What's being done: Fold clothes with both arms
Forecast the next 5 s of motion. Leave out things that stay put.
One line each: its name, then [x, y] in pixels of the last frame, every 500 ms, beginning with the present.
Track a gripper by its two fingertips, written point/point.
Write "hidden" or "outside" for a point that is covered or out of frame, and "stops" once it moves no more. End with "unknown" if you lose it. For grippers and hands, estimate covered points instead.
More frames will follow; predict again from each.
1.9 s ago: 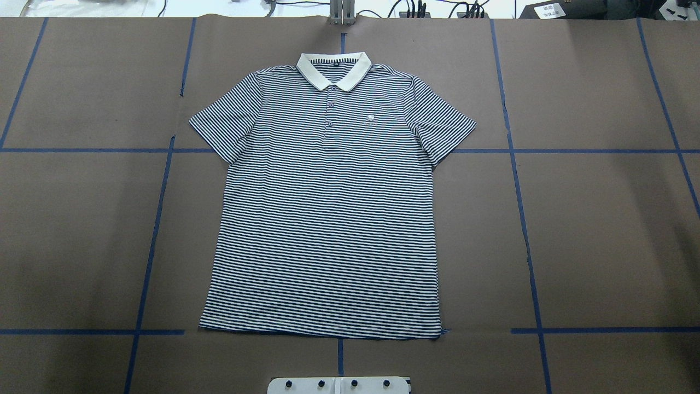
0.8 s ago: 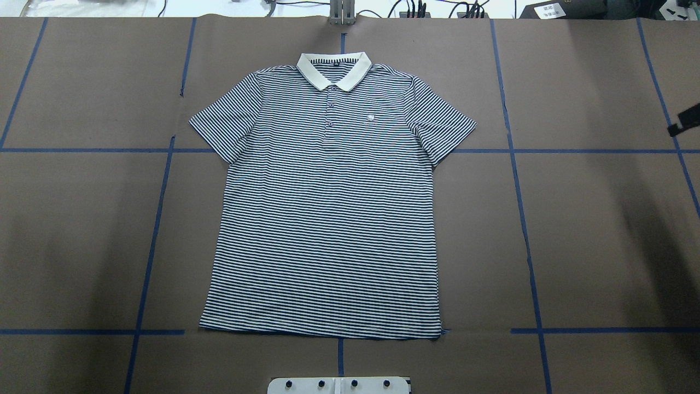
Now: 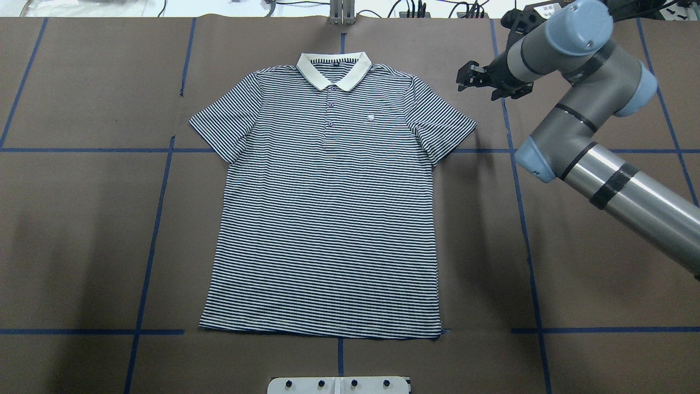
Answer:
robot's left gripper: outside outside outside outside outside outside outside outside outside outside outside/[20, 107]
robot's right gripper: [459, 88]/[491, 97] [449, 101]/[470, 109] [455, 106]/[475, 113] [462, 111]/[481, 118] [467, 115]/[477, 119] [463, 119]/[477, 124] [463, 122]/[469, 124] [461, 124]/[461, 124] [405, 110]/[405, 110] [374, 88]/[374, 88] [356, 81]/[379, 92]

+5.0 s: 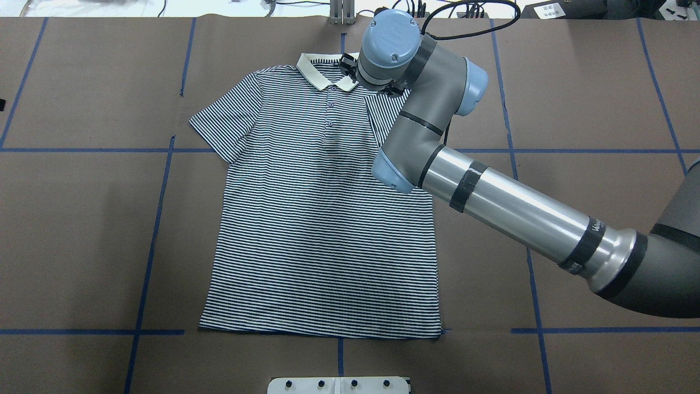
robot's left gripper: outside/[9, 108] [125, 101]/[159, 101] [174, 108]/[206, 106] [184, 117]/[207, 118] [188, 120]/[209, 121] [188, 121]/[207, 122] [193, 121]/[205, 122] [216, 110]/[216, 111] [258, 115]/[258, 115] [270, 109]/[272, 109] [257, 118]/[281, 117]
robot's right gripper: [356, 81]/[378, 92] [385, 94]/[421, 112] [416, 103]/[452, 123] [427, 107]/[463, 127] [430, 110]/[467, 130] [434, 113]/[470, 132] [435, 113]/[471, 133] [435, 113]/[471, 133] [436, 115]/[473, 134] [436, 116]/[472, 135] [427, 117]/[463, 138]

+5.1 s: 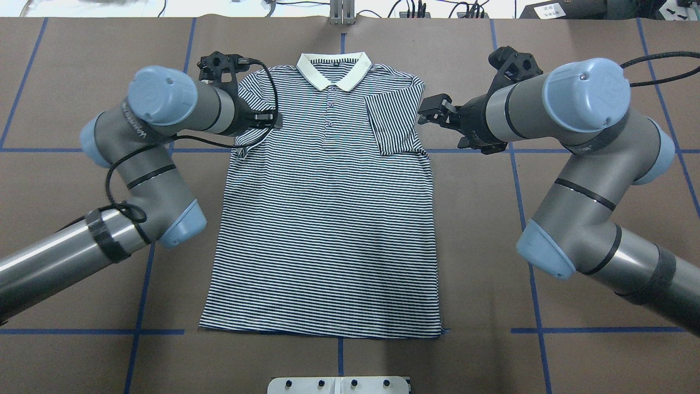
robot's left gripper: [251, 126]/[277, 125] [208, 170]/[239, 168] [199, 177]/[232, 175] [199, 177]/[232, 174] [199, 176]/[233, 173] [199, 176]/[233, 173] [199, 176]/[233, 173] [200, 175]/[234, 172] [195, 184]/[229, 177] [202, 258]/[231, 249] [195, 291]/[225, 283]
robot's right gripper: [420, 122]/[456, 144] [378, 220]/[416, 242] [393, 303]/[428, 327] [413, 321]/[442, 342] [417, 322]/[440, 338] [421, 322]/[440, 336] [422, 322]/[442, 336] [432, 329]/[432, 329] stops

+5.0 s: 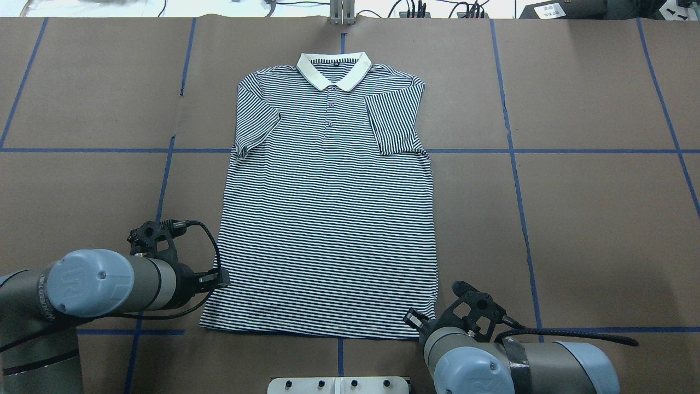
striped polo shirt: [328, 204] [328, 204] [328, 204] [328, 204] [332, 209] [334, 219] [332, 192] [331, 167] [328, 150] stops
robot's left gripper: [196, 289]/[225, 281] [190, 308]/[219, 301] [194, 318]/[219, 312] [208, 317]/[208, 317] [219, 338]/[220, 338] [227, 356]/[228, 356] [226, 244]/[226, 244] [222, 149]/[222, 149] [215, 115]/[215, 115] [221, 105]/[222, 104] [223, 103]/[223, 103]
robot's right gripper: [428, 325]/[429, 325] [428, 325]/[428, 325] [427, 325]/[428, 326] [428, 325]/[428, 326] [439, 331]/[439, 331] [457, 333]/[457, 333] [445, 242]/[446, 242] [433, 149]/[433, 149] [430, 110]/[430, 111] [424, 102]/[425, 103] [425, 99]/[425, 99]

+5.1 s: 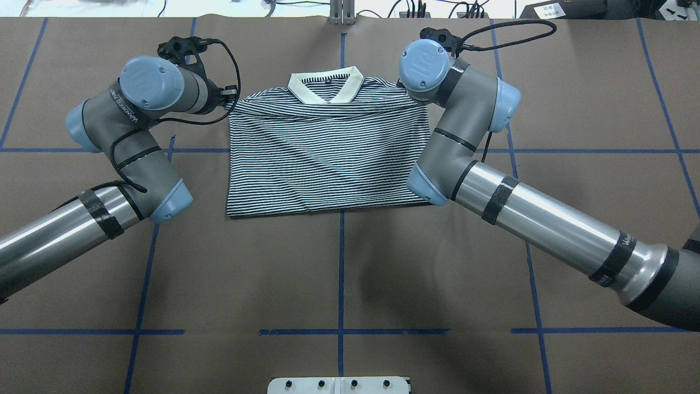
robot's left gripper: [223, 102]/[224, 102] [224, 99]/[224, 99] [222, 99]/[222, 99] [224, 95]/[225, 95] [219, 101]/[220, 101] [216, 105]/[216, 105] [221, 102]/[221, 102] [223, 102]/[224, 102] [220, 101]/[230, 99] [215, 98]/[232, 96] [208, 102]/[225, 100]
robot's right gripper: [425, 96]/[425, 96] [420, 87]/[420, 87] [415, 84]/[415, 84] [419, 86]/[419, 86] [431, 96]/[431, 96] [429, 94]/[429, 94] [424, 90]/[425, 90] [422, 89]/[423, 90] [408, 80]/[422, 85] [412, 90]/[432, 99] [432, 152]/[453, 167]

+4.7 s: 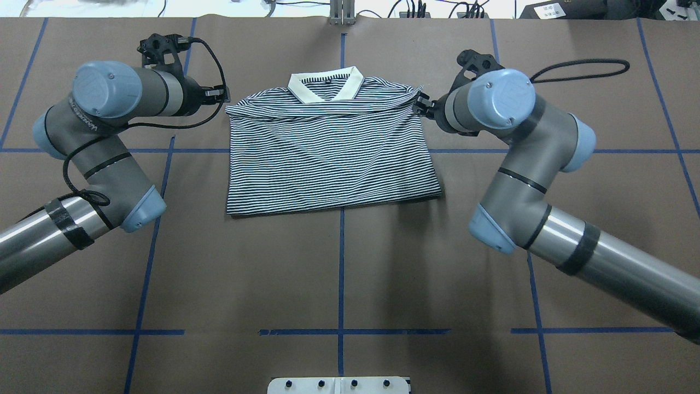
striped polo shirt: [329, 144] [329, 144] [329, 144] [329, 145] [332, 156] [352, 207] [372, 258] [385, 290] stops
robot's left gripper: [211, 101]/[228, 98] [206, 102]/[225, 99] [204, 98]/[223, 95] [203, 98]/[222, 95] [203, 98]/[222, 95] [205, 97]/[224, 94] [228, 111]/[246, 105] [243, 203]/[264, 194] [255, 272]/[280, 263] stops
robot's right gripper: [421, 113]/[442, 125] [435, 170]/[456, 185] [426, 180]/[445, 193] [425, 181]/[436, 189] [434, 203]/[435, 204] [445, 309]/[446, 310] [457, 375]/[473, 381] [436, 238]/[474, 264] [429, 176]/[466, 204] stops

